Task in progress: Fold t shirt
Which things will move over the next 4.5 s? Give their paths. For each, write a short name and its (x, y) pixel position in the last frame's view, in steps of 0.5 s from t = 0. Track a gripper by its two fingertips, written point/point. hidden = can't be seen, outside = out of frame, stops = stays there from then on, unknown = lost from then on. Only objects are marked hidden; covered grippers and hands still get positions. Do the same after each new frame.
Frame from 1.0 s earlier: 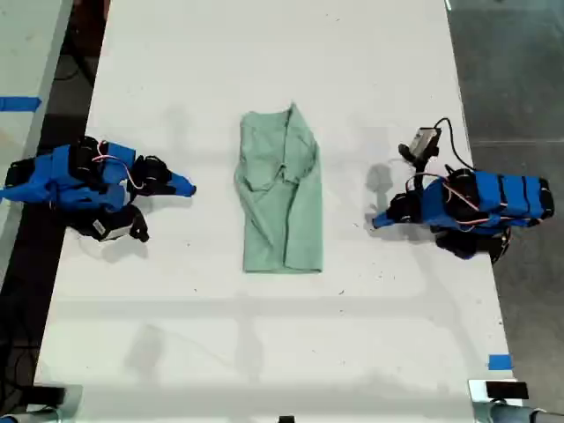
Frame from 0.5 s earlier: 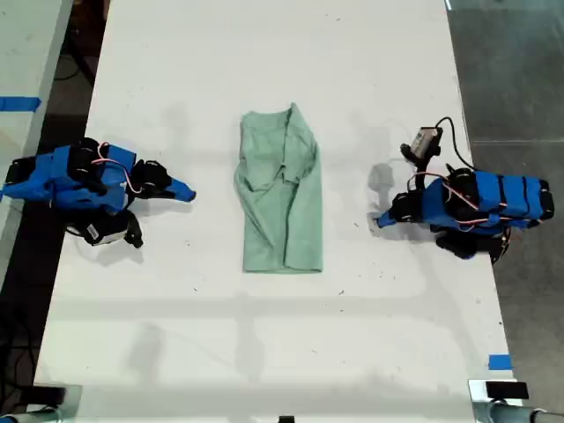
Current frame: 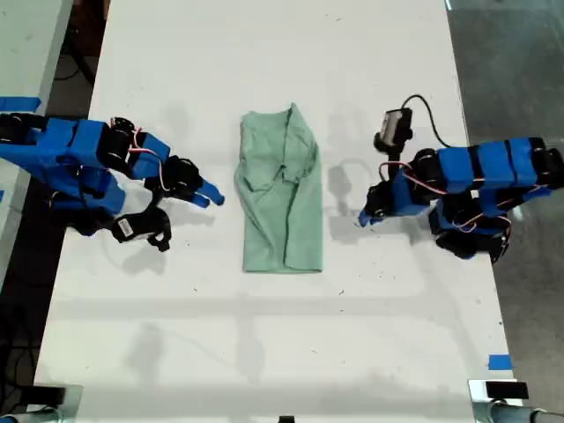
green t-shirt: (280, 191) (280, 191) (278, 192) (277, 195) (276, 203) (274, 183) (271, 171) stops
robot's left gripper: (212, 206)/(218, 205) (245, 256)/(258, 258) (249, 262)/(250, 262) (249, 261)/(250, 261) (244, 273)/(244, 273) (246, 217)/(247, 217) (240, 147)/(240, 147) (224, 143)/(237, 140) (211, 102)/(213, 101) (189, 166)/(189, 166)
robot's right gripper: (368, 221)/(364, 221) (332, 242)/(312, 245) (328, 248)/(309, 251) (322, 258)/(312, 259) (320, 266)/(319, 267) (302, 205)/(300, 205) (294, 134)/(293, 133) (310, 129)/(298, 125) (337, 114)/(328, 110) (372, 167)/(372, 167)

